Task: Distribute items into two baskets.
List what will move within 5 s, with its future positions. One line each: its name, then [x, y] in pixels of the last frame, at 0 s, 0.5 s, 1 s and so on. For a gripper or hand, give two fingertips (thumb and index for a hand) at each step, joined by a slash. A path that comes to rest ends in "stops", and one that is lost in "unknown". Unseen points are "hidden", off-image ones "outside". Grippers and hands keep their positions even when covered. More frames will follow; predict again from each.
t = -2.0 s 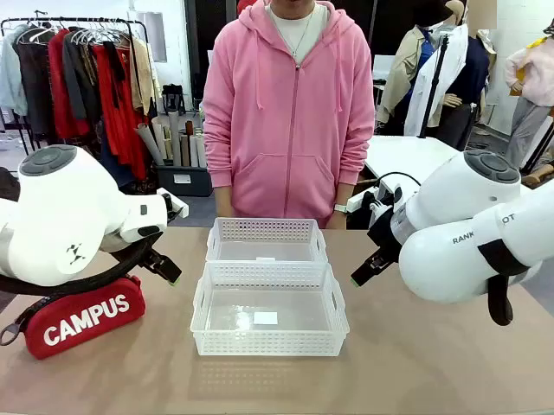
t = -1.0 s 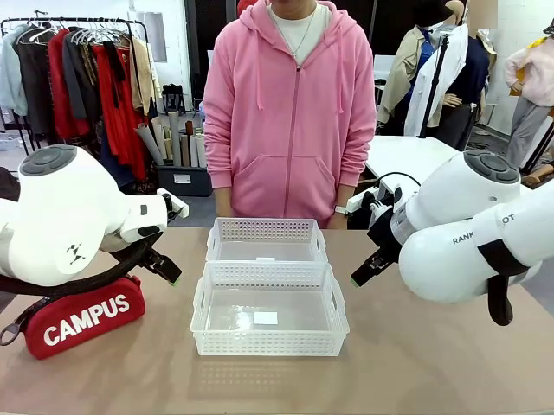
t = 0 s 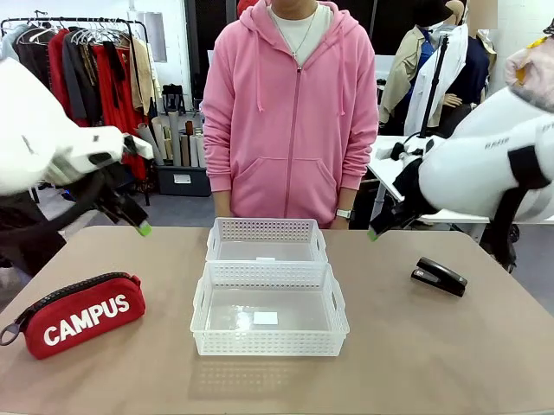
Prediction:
hand on the left: [233, 239]/[227, 251] [235, 240]/[229, 252] [239, 237]/[233, 248] [248, 220]/[241, 233] [212, 219]/[186, 229] [176, 219]/[132, 224] [163, 234]/[120, 247] [162, 242]/[121, 257] [163, 243]/[122, 258] [172, 235]/[130, 247] [173, 236]/[131, 247]
robot's left gripper: [145, 232]/[119, 220] [89, 182]/[68, 179] [30, 155]/[7, 156] [15, 147]/outside [5, 142]/outside [5, 141]/outside [5, 143]/outside [5, 143]/outside [23, 158]/[5, 158] [59, 211]/[43, 200] [52, 253]/[40, 233]
robot's right gripper: [400, 224]/[372, 234] [431, 197]/[403, 198] [462, 182]/[439, 175] [492, 168]/[474, 154] [503, 168]/[486, 153] stops

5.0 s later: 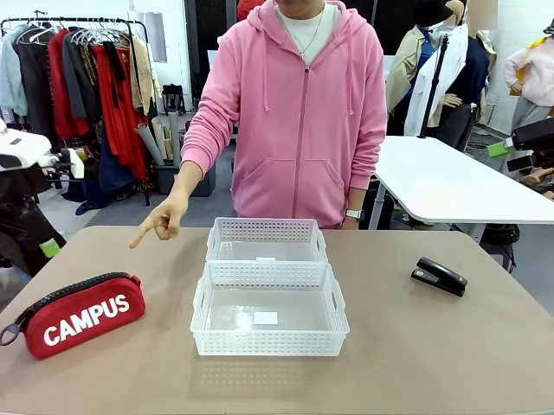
red CAMPUS pencil case: [82, 316] [82, 316] [82, 316] [82, 316] [82, 316] [82, 315] [82, 314] [81, 312] [81, 312] [82, 302] [77, 264]
hand on the left: [173, 236]/[131, 247] [172, 238]/[132, 250] [172, 240]/[132, 253] [172, 241]/[133, 253] [172, 238]/[134, 251] [189, 228]/[164, 238] [217, 222]/[211, 230] [227, 235]/[221, 247] [230, 240]/[224, 251] stops
hand on the right: [339, 242]/[343, 253] [337, 242]/[341, 253] [335, 242]/[338, 253] [332, 241]/[336, 252] stops
robot's left gripper: [52, 253]/[40, 233] [48, 275]/[40, 252] [51, 286]/[44, 264] [67, 297]/[62, 277] [73, 314]/[70, 294] [80, 322]/[76, 301] [81, 321]/[79, 309] [82, 317]/[81, 315] [82, 317]/[82, 315] [82, 316]/[82, 314] [76, 267]/[77, 265]

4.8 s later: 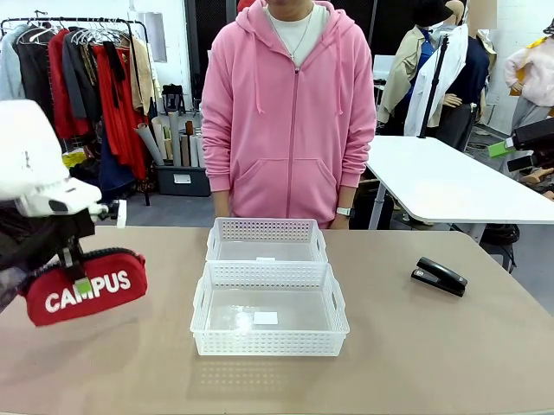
red CAMPUS pencil case: [83, 287] [67, 228] [61, 197] [61, 195] [61, 195] [61, 195] [61, 195] [63, 196] [75, 206] [101, 225] [127, 244]
hand on the left: [232, 240]/[226, 252] [233, 240]/[227, 252] [233, 240]/[227, 251] [235, 235]/[229, 246] [285, 169]/[290, 174] [283, 183]/[273, 194] [281, 192]/[264, 206] [279, 192]/[261, 206] [277, 193]/[260, 206] [278, 195]/[261, 208] [280, 196]/[263, 209]
robot's left gripper: [84, 291]/[85, 289] [67, 233]/[68, 231] [61, 202]/[63, 200] [61, 201]/[63, 199] [61, 201]/[63, 199] [61, 201]/[63, 199] [61, 201]/[63, 199] [62, 201]/[64, 199] [67, 211]/[69, 209] [84, 240]/[86, 237] [117, 250]/[119, 248]

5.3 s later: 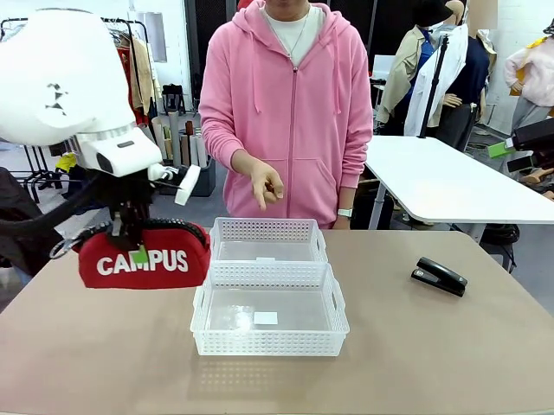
red CAMPUS pencil case: [143, 255] [106, 251] [69, 248] [37, 243] [28, 235] [24, 232] [24, 232] [24, 232] [38, 226] [52, 220] [109, 207]
hand on the left: [280, 197]/[264, 210] [283, 154]/[261, 145] [286, 111]/[258, 80] [287, 77]/[255, 30] [284, 84]/[252, 39] [283, 89]/[254, 47] [284, 87]/[266, 55] [282, 168]/[266, 176] [276, 173]/[260, 188] [270, 179]/[255, 201] [270, 180]/[254, 202]
hand on the right: [331, 240]/[334, 252] [328, 239]/[331, 250] [325, 237]/[328, 248] [322, 236]/[326, 247] [324, 238]/[327, 249] [329, 239]/[332, 251] [337, 239]/[340, 251] [332, 239]/[335, 250] [325, 235]/[329, 246] [319, 232]/[323, 243] [318, 234]/[321, 245]
robot's left gripper: [141, 260]/[142, 257] [170, 286]/[171, 283] [181, 291]/[182, 288] [17, 245]/[19, 242] [15, 239]/[17, 236] [13, 239]/[15, 236] [13, 239]/[15, 236] [13, 239]/[15, 236] [13, 239]/[15, 236] [46, 227]/[48, 225] [113, 214]/[115, 212]

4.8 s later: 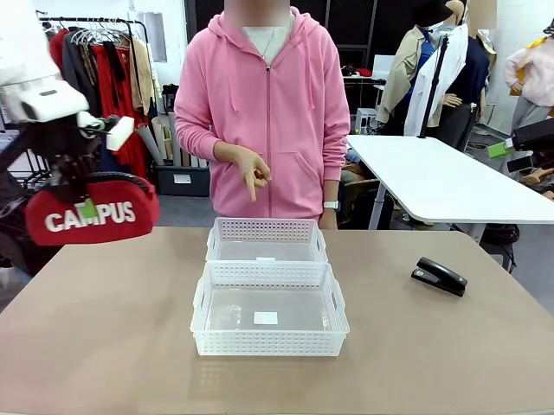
red CAMPUS pencil case: [91, 209] [135, 204] [174, 203] [206, 206] [228, 207] [241, 210] [255, 220] [258, 224] [260, 237] [261, 244] [262, 246]
hand on the left: [269, 179]/[254, 201] [270, 181]/[255, 204] [272, 183]/[257, 206] [278, 184]/[261, 207] [280, 184]/[264, 207] [282, 184]/[266, 207] [283, 184]/[267, 207] [280, 187]/[265, 208] [260, 203]/[248, 219] [240, 232]/[233, 244] [241, 236]/[235, 247]
hand on the right: [318, 233]/[321, 245] [318, 234]/[322, 245] [319, 235]/[323, 246] [323, 236]/[326, 247] [328, 239]/[332, 250] [330, 239]/[333, 251] [330, 239]/[333, 251] [332, 239]/[336, 250] [335, 239]/[339, 251] [337, 239]/[340, 251] [333, 237]/[336, 249]
robot's left gripper: [91, 216]/[93, 213] [138, 210]/[139, 208] [176, 208]/[176, 206] [204, 211]/[204, 209] [226, 212]/[226, 211] [238, 214]/[238, 213] [254, 224]/[254, 222] [256, 229]/[256, 227] [258, 241]/[258, 240] [259, 248]/[259, 246] [261, 251]/[261, 248]

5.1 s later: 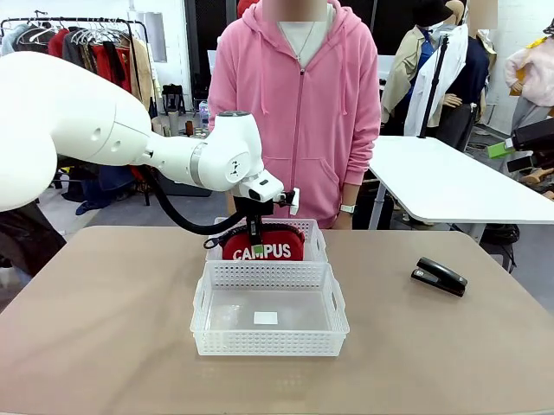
hand on the right: [332, 237]/[335, 248] [330, 236]/[333, 247] [330, 236]/[334, 248] [332, 237]/[335, 249] [338, 240]/[341, 251] [342, 242]/[346, 254] [345, 244]/[348, 255] [331, 243]/[334, 254] stops
robot's left gripper: [261, 252]/[261, 246] [261, 253]/[261, 237] [263, 242]/[265, 221] [260, 232]/[262, 211] [261, 232]/[263, 212] [261, 232]/[264, 212] [261, 232]/[263, 212] [241, 188]/[237, 170] [177, 146]/[166, 134] [126, 134]/[111, 130] [73, 143]/[59, 141]

